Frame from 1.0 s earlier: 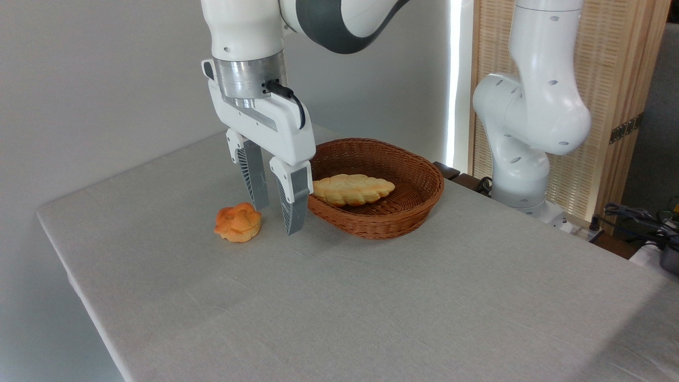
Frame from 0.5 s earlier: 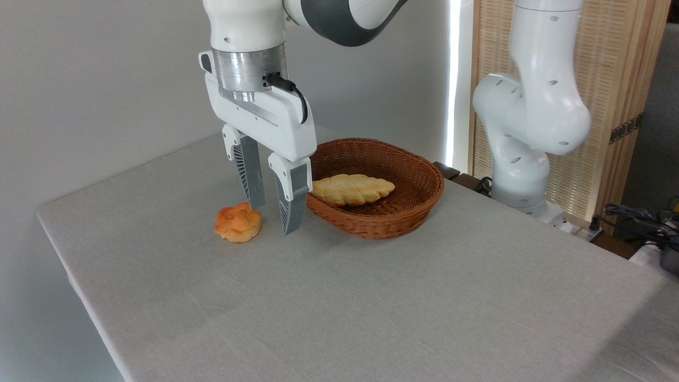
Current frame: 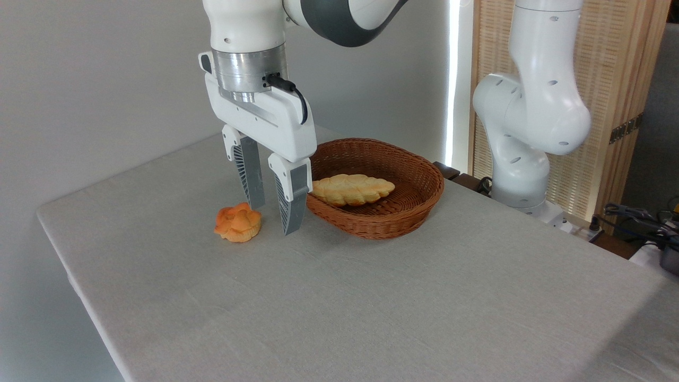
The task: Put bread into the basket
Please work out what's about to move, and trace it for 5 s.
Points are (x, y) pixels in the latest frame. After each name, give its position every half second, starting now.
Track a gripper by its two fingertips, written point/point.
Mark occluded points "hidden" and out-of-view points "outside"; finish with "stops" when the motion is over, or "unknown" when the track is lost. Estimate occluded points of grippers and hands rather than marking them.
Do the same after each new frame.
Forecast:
round orange bread roll: (238, 223) (238, 223) (238, 223) (238, 223) (238, 223) (236, 220) (236, 219) (236, 220) (229, 213) (239, 188) (287, 149)
white gripper with grey fingers: (257, 207)/(290, 232) (253, 207)/(286, 233) (249, 207)/(281, 233) (241, 206)/(269, 233) (236, 195)/(256, 223) (234, 203)/(251, 233) (233, 207)/(249, 237) (235, 213)/(247, 236) (228, 206)/(238, 225) (239, 181)/(250, 198) (285, 142)/(299, 157)

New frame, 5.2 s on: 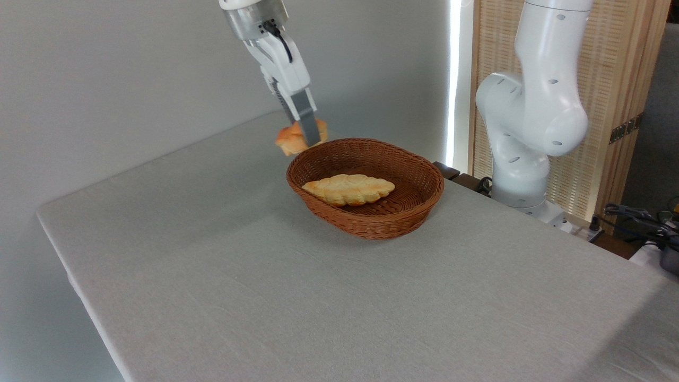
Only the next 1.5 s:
round orange bread roll: (301, 137) (329, 150) (334, 157) (333, 157)
white gripper with grey fingers: (299, 131)/(314, 144) (313, 122)/(333, 139) (291, 140)/(312, 160) (275, 155)/(296, 176)

